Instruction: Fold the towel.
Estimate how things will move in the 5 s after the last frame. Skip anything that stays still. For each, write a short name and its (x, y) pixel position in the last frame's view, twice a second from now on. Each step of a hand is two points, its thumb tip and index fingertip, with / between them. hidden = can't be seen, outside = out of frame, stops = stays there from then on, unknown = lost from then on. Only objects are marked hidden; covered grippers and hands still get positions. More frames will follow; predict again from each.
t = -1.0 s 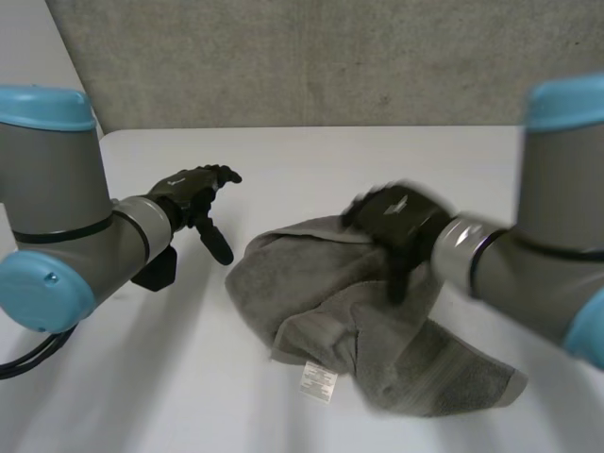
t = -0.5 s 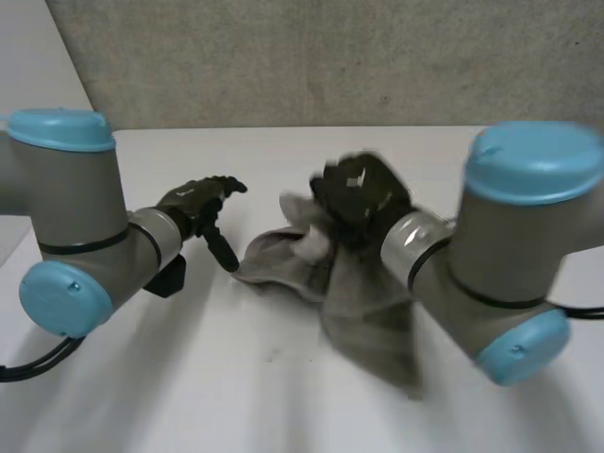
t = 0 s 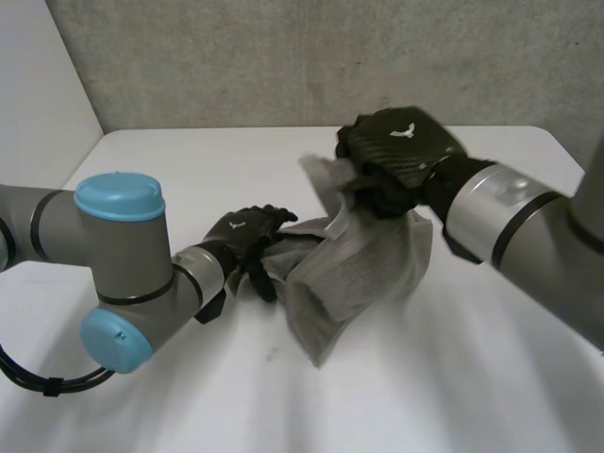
grey towel: (340, 257) (327, 241) (326, 268) (326, 281) (323, 282) (312, 272) (314, 210) (314, 189) (305, 217) (298, 240) (299, 239)
left black-gloved robot hand: (271, 298)/(295, 218) (226, 195)/(233, 181) (236, 236)/(248, 220) (238, 253)/(250, 236) (233, 261)/(245, 243) (223, 253)/(235, 235) (205, 192)/(216, 175) (187, 195)/(198, 176) (171, 257)/(182, 235) (158, 306)/(169, 282) (156, 300)/(167, 279)
right black-gloved robot hand: (363, 200)/(347, 177) (412, 179)/(394, 159) (450, 195)/(436, 140) (441, 294)/(400, 228) (407, 338)/(367, 297) (415, 245)/(393, 223) (438, 170)/(419, 149) (456, 183)/(439, 161) (476, 227)/(461, 207) (492, 264)/(479, 244) (491, 265)/(479, 245)

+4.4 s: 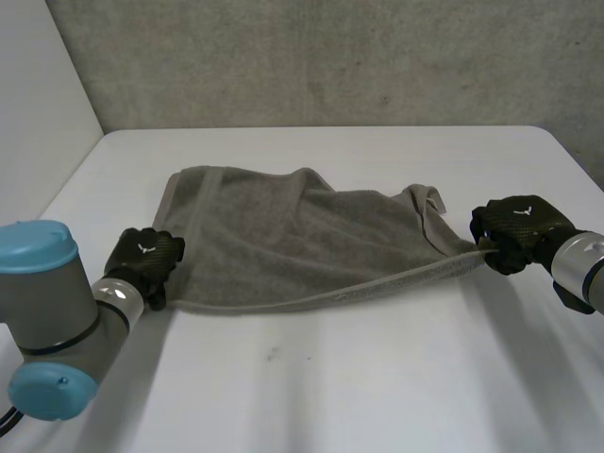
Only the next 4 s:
grey towel: (297, 240) (299, 239) (300, 238) (302, 238) (316, 264) (326, 279) (344, 66) (336, 215) (330, 304)
left black-gloved robot hand: (159, 307)/(169, 282) (157, 301)/(167, 279) (155, 296)/(166, 277) (153, 291)/(164, 274) (106, 333)/(129, 304) (138, 274)/(157, 256) (115, 36)/(124, 15) (96, 239)/(117, 213) (85, 360)/(112, 331)
right black-gloved robot hand: (493, 263)/(479, 243) (491, 265)/(479, 245) (490, 266)/(478, 247) (489, 267)/(478, 248) (537, 310)/(510, 288) (544, 267)/(519, 248) (574, 32)/(561, 9) (568, 228)/(541, 204) (564, 345)/(528, 321)

